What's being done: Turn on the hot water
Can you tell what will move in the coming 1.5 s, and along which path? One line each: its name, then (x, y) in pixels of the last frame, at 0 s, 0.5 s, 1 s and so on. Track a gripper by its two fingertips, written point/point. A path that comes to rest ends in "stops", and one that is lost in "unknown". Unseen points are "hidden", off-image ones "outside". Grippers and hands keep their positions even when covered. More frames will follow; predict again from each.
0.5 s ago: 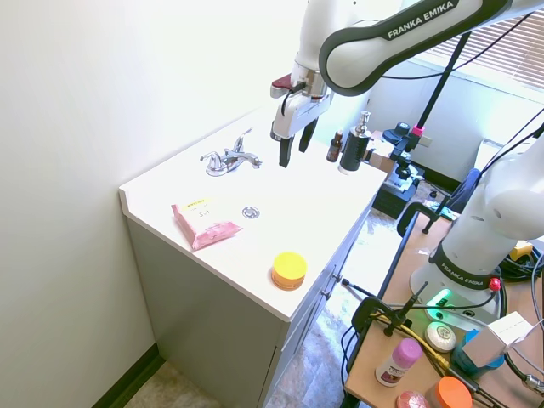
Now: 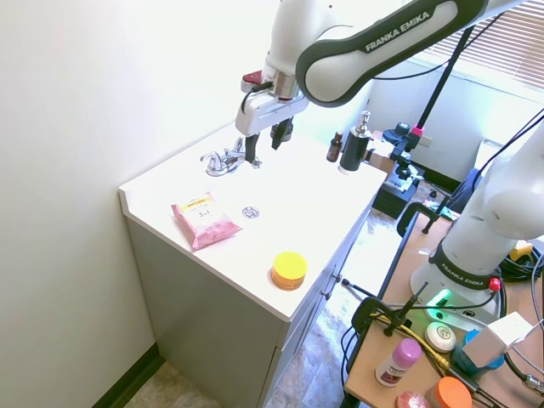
robot gripper: (250, 162)/(275, 149) (217, 150)/(244, 136) (201, 152)/(227, 138) (203, 156)/(229, 143)

